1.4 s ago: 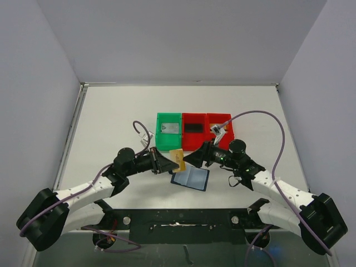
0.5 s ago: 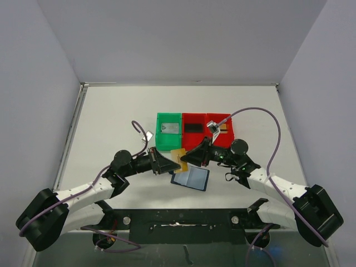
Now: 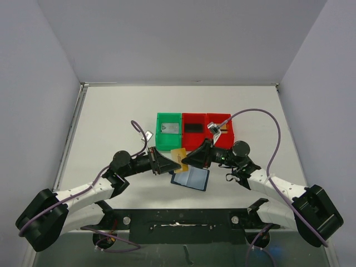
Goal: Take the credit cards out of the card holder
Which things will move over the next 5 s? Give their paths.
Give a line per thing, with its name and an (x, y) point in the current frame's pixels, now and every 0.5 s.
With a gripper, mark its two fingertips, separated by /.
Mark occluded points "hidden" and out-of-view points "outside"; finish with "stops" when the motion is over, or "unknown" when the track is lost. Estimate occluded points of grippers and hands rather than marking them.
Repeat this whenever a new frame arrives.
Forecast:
gold credit card: (179, 160) (190, 155) (201, 149) (218, 140) hidden hidden hidden (216, 129) hidden hidden hidden
robot's left gripper: (181, 166)/(181, 166) (181, 168)/(182, 168) (167, 151)/(176, 153) (128, 141)/(143, 139) (125, 140)/(140, 139) (125, 140)/(140, 139) (125, 140)/(140, 139) (126, 140)/(141, 140) stops
robot's right gripper: (182, 160)/(182, 159) (185, 160)/(185, 160) (198, 150)/(198, 150) (218, 141)/(218, 141) (227, 137)/(227, 137) (222, 136)/(222, 136) (224, 131)/(224, 131) (221, 128)/(221, 128) (219, 124)/(219, 124) (217, 124)/(217, 124) (216, 130)/(217, 125)

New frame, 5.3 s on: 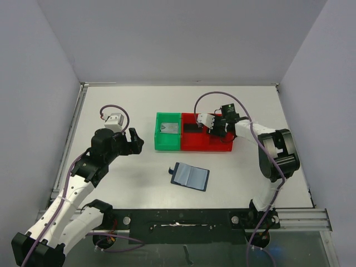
robot's left gripper: (127, 141)/(143, 141) (128, 141)/(144, 141) (142, 146)/(154, 148) (171, 165)/(179, 167) (175, 173)/(180, 175) (176, 177)/(177, 177) stops
robot's right gripper: (215, 131)/(217, 125) (216, 116)/(222, 107) (208, 143)/(216, 145) (198, 175)/(204, 177) (198, 177)/(203, 179) (198, 178)/(201, 179) (193, 175)/(196, 176) (195, 177)/(200, 179) (194, 175)/(198, 177) stops

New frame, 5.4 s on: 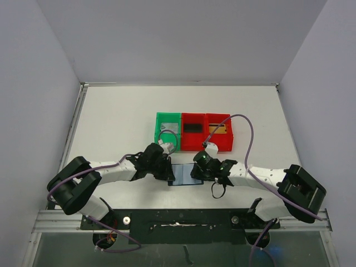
black credit card: hidden hidden hidden (178, 175) (178, 175) (177, 175) (177, 175) (178, 176) (183, 177) (187, 179) (187, 178)
gold card with dark stripe: hidden (192, 172) (192, 173) (192, 175) (193, 175) (193, 174) (194, 175) (194, 178) (194, 180) stops
robot's left gripper: (175, 179)/(175, 179) (175, 180)/(175, 180) (174, 180)/(174, 180) (164, 176)/(168, 177) (171, 174)/(176, 174) (172, 179)/(173, 179) (171, 178)/(172, 178) (172, 178)/(172, 178) (171, 178)/(172, 178) (171, 170)/(177, 170) (177, 178)/(177, 178)
robot's right gripper: (191, 174)/(194, 174) (181, 167)/(184, 167) (177, 168)/(180, 169) (173, 167)/(178, 168) (182, 168)/(187, 169) (179, 171)/(182, 171) (181, 172)/(181, 172) (180, 173)/(180, 173) (188, 177)/(188, 177) stops

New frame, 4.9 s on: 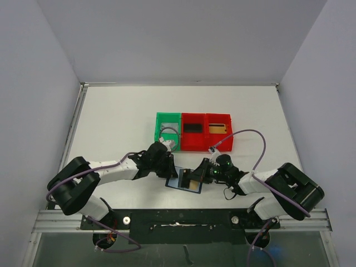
black credit card: (187, 179) (186, 178) (192, 172) (201, 163) hidden hidden hidden hidden hidden hidden hidden
robot's left gripper: (178, 176)/(178, 176) (178, 178)/(178, 178) (177, 178)/(178, 178) (167, 162)/(177, 164) (129, 142)/(143, 142) (128, 145)/(142, 145) (126, 144)/(141, 144) (126, 144)/(141, 144) stops
robot's right gripper: (188, 177)/(188, 177) (183, 178)/(183, 178) (193, 173)/(193, 173) (201, 163)/(201, 163) (209, 149)/(209, 149) (202, 127)/(202, 127) (196, 128)/(196, 128) (195, 128)/(195, 128) (195, 126)/(195, 126) (193, 128)/(194, 124) (193, 133)/(194, 125)

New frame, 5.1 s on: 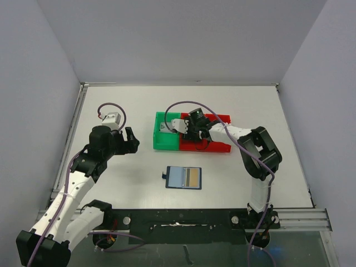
robot's left gripper: (124, 142)/(138, 142) (123, 142)/(138, 141) (123, 143)/(138, 142) (122, 144)/(137, 141) (137, 144)/(148, 141) (165, 150)/(176, 151) (172, 161)/(180, 162) (172, 164)/(178, 163) (175, 170)/(180, 169) (185, 177)/(187, 177) (186, 179)/(186, 179)
robot's right gripper: (194, 134)/(195, 125) (190, 120)/(195, 110) (201, 115)/(220, 107) (210, 134)/(227, 136) (210, 147)/(225, 148) (204, 157)/(219, 157) (199, 165)/(210, 167) (188, 168)/(196, 169) (189, 172)/(195, 173) stops

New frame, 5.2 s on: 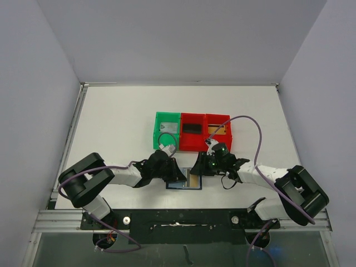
gold card with dark stripe: (193, 178) (194, 178) (192, 177) (191, 176) (190, 175) (188, 174) (186, 174) stops
robot's left gripper: (187, 179)/(187, 179) (187, 178)/(187, 178) (187, 178)/(188, 178) (186, 177)/(186, 177) (186, 174)/(186, 174) (186, 174)/(186, 174) (183, 174)/(183, 174) (182, 174)/(182, 174) stops

